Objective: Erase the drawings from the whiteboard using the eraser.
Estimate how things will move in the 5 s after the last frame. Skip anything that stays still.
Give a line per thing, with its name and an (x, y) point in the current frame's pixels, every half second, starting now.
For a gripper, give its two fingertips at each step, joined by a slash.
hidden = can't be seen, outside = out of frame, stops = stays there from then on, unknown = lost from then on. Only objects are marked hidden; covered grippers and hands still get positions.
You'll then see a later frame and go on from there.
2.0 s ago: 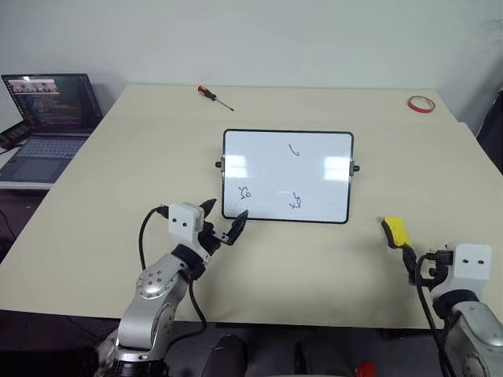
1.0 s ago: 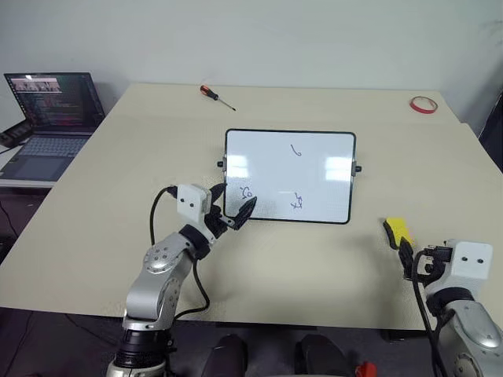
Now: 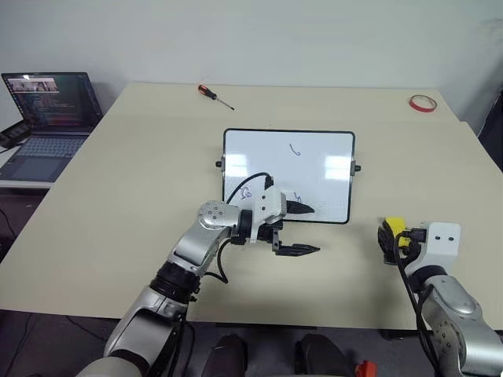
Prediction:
yellow and black eraser: (396, 232) (396, 232) (396, 232) (396, 232) (396, 230) (401, 219) (376, 170) (316, 148) (292, 141) (298, 154) (316, 164)
left gripper: (314, 210)/(321, 249) (309, 214)/(314, 251) (309, 214)/(314, 251) (309, 214)/(314, 251) (308, 212)/(314, 251) (295, 181)/(310, 214) (277, 176)/(299, 202) (263, 166)/(287, 189) (259, 168)/(284, 190) (260, 167)/(284, 188) (266, 167)/(291, 188)
right gripper: (380, 226)/(422, 226) (377, 226)/(419, 226) (374, 222)/(415, 222) (381, 220)/(409, 219) (384, 218)/(406, 218) (388, 207)/(411, 209) (362, 163)/(384, 163) (302, 143)/(322, 141) (278, 137)/(298, 134) (284, 152)/(303, 147) (304, 163)/(322, 157)

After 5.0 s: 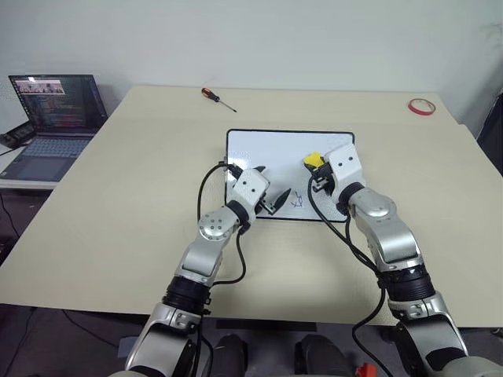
yellow and black eraser: (316, 164) (322, 170) (322, 183) (310, 189) (303, 199) (302, 210) (298, 198) (306, 215) (325, 203) (327, 194) (302, 184)
left gripper: (266, 167)/(291, 188) (260, 178)/(285, 201) (257, 198)/(282, 221) (255, 202)/(280, 225) (253, 195)/(279, 219) (252, 191)/(279, 214) (253, 190)/(280, 214) (253, 190)/(280, 214) (250, 200)/(277, 223) (239, 202)/(266, 223) (218, 205)/(249, 220)
right gripper: (304, 163)/(322, 157) (308, 167)/(328, 162) (307, 178)/(326, 173) (296, 186)/(314, 179) (291, 198)/(306, 190) (290, 212)/(304, 202) (287, 198)/(301, 190) (295, 217)/(307, 207) (309, 202)/(327, 194) (311, 192)/(329, 185) (287, 183)/(304, 175)

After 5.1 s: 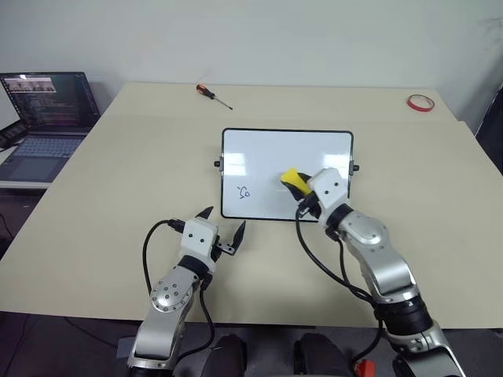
yellow and black eraser: (296, 182) (273, 183) (257, 190) (248, 181) (257, 193) (262, 202) (257, 196) (253, 206) (299, 203) (346, 201) (399, 204)
left gripper: (213, 206)/(245, 220) (209, 202)/(241, 217) (209, 201)/(240, 216) (209, 200)/(239, 215) (211, 199)/(242, 213) (213, 198)/(246, 211) (215, 197)/(247, 211) (214, 197)/(247, 211) (231, 194)/(260, 212) (249, 191)/(273, 214) (278, 189)/(293, 220)
right gripper: (281, 181)/(298, 173) (260, 184)/(275, 174) (247, 191)/(259, 181) (240, 183)/(251, 172) (248, 196)/(258, 184) (253, 204)/(263, 192) (249, 199)/(259, 187) (244, 208)/(254, 196) (288, 204)/(302, 194) (333, 200)/(350, 192) (384, 202)/(408, 197)

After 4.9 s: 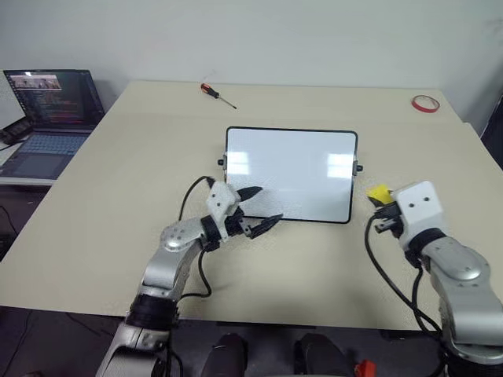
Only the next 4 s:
yellow and black eraser: (383, 199) (398, 208) (397, 213) (394, 216) (390, 219) stops
left gripper: (263, 188)/(283, 214) (297, 197)/(305, 230) (320, 206)/(320, 242) (324, 207)/(324, 244) (322, 206)/(322, 243) (321, 206)/(321, 243) (297, 196)/(307, 228) (267, 185)/(290, 209) (225, 200)/(255, 214)
right gripper: (368, 196)/(389, 190) (384, 204)/(407, 200) (384, 206)/(406, 204) (381, 208)/(403, 206) (377, 211)/(399, 208) (375, 211)/(402, 209) (378, 213)/(414, 211) (382, 213)/(424, 215) (391, 225)/(434, 225)

